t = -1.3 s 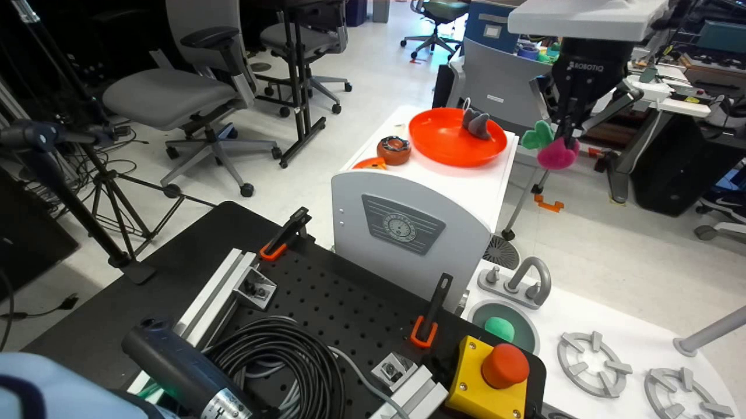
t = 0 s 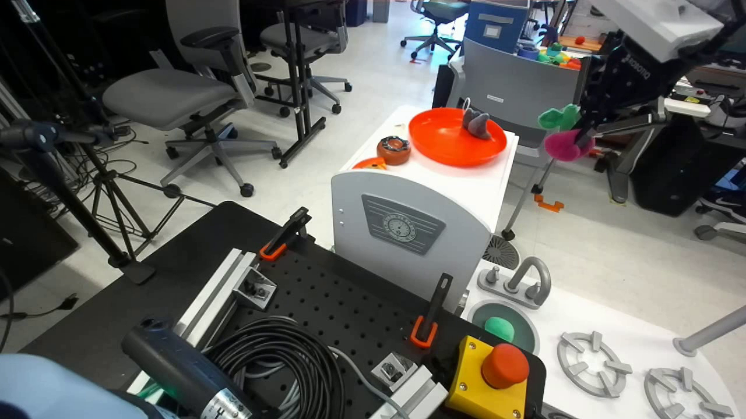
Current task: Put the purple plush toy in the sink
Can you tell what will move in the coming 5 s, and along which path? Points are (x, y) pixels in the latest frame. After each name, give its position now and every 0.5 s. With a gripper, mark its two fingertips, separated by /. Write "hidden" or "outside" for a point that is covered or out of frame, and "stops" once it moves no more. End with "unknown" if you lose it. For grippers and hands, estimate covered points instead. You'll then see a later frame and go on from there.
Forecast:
purple plush radish with green leaves: (565, 136) (588, 157) (589, 174) (583, 192) (507, 313) hidden hidden hidden hidden hidden hidden
gripper: (573, 147)/(570, 144) (593, 168)/(591, 164) (594, 184)/(592, 180) (598, 194)/(592, 185) (609, 207)/(588, 174) (616, 208)/(587, 164) (592, 195)/(557, 154) (605, 190)/(546, 159) (575, 159)/(512, 140) (556, 133)/(496, 115) (545, 132)/(484, 109)

